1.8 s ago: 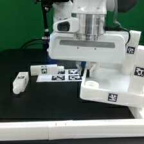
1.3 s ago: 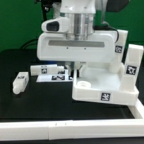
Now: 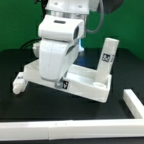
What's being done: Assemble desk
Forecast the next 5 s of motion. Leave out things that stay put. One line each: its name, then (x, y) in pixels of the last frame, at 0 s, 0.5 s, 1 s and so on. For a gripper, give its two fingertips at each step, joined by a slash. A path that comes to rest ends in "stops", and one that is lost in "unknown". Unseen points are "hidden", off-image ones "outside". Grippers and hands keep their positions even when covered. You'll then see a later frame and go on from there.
white desk top with two legs attached: (69, 79) (76, 96) (78, 100) (81, 101) (90, 104) (92, 106) (92, 108) stops
gripper: (60, 86)/(61, 85) (74, 104)/(74, 103) (73, 109)/(73, 108) (75, 112)/(74, 111) (87, 115)/(87, 114) (88, 119)/(88, 118) (79, 108)/(81, 98) (66, 99)/(81, 91) (23, 65)/(50, 60) (18, 62)/(48, 60) (0, 57)/(26, 54)

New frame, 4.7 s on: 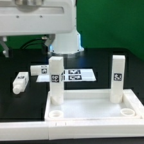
white desk leg: (21, 82) (21, 82) (21, 82) (21, 82) (21, 82) (23, 82) (29, 80) (35, 78) (33, 78) (22, 78) (22, 78)
gripper: (13, 56)/(42, 54) (1, 59)/(26, 55) (1, 67)/(25, 64) (11, 79)/(33, 76) (12, 82)/(32, 80) (16, 83)/(28, 82) (31, 79)/(40, 77) (31, 80)/(38, 77) (32, 80)/(35, 76) (27, 78)/(23, 75) (26, 78)/(19, 75)

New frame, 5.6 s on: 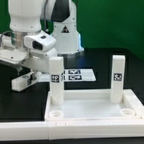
gripper: (31, 79)/(21, 76) (26, 77)/(17, 69) (21, 78)/(22, 69) (4, 76)/(20, 68) (2, 76)/(24, 71) (6, 76)/(27, 76) (13, 77)/(29, 79) (14, 78)/(29, 79) (13, 78)/(27, 80) (13, 82)/(28, 84) (18, 83)/(26, 84)

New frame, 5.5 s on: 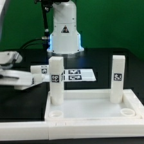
white desk leg: (29, 81) (20, 70) (20, 65) (33, 64) (63, 64) (93, 63) (107, 66) (118, 72) (128, 78) (130, 83) (132, 84)
gripper: (16, 79)/(23, 79) (9, 69)/(17, 67) (14, 45)/(25, 42) (28, 36)/(41, 34) (54, 36)/(69, 33) (88, 40)/(102, 39) (93, 44)/(106, 42) (114, 51)/(127, 50) (121, 58)/(134, 56) (123, 62)/(136, 61) (124, 63)/(137, 61)

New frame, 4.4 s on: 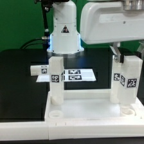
white desk top with two legs attached: (92, 108) (92, 108) (92, 108) (92, 108) (92, 108) (92, 108) (89, 107) (88, 107) stops
white desk leg: (130, 83) (132, 84) (133, 84) (133, 86) (133, 88) (134, 90) (129, 90) (128, 90) (128, 90) (127, 90) (126, 90)
gripper: (122, 62)/(135, 60) (124, 62)/(137, 61) (125, 63)/(138, 62) (125, 63)/(138, 62) (127, 66)/(139, 64) (127, 69)/(140, 68) (117, 67)/(130, 66) (119, 70)/(132, 69) (112, 72)/(139, 70) (114, 78)/(143, 75) (122, 77)/(136, 77)

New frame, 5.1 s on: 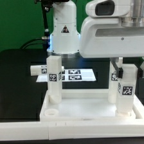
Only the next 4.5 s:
white desk top with two legs attached: (88, 107) (90, 107) (92, 108) stops
white desk leg: (126, 90) (128, 90) (131, 91) (131, 91) (131, 91) (132, 91) stops
gripper: (122, 77)/(136, 77) (124, 76)/(137, 79) (125, 75)/(134, 79) (123, 73)/outside (123, 76)/outside (128, 76)/(143, 76) (130, 75)/(142, 78) (131, 75)/(138, 79) (126, 74)/outside (119, 75)/outside

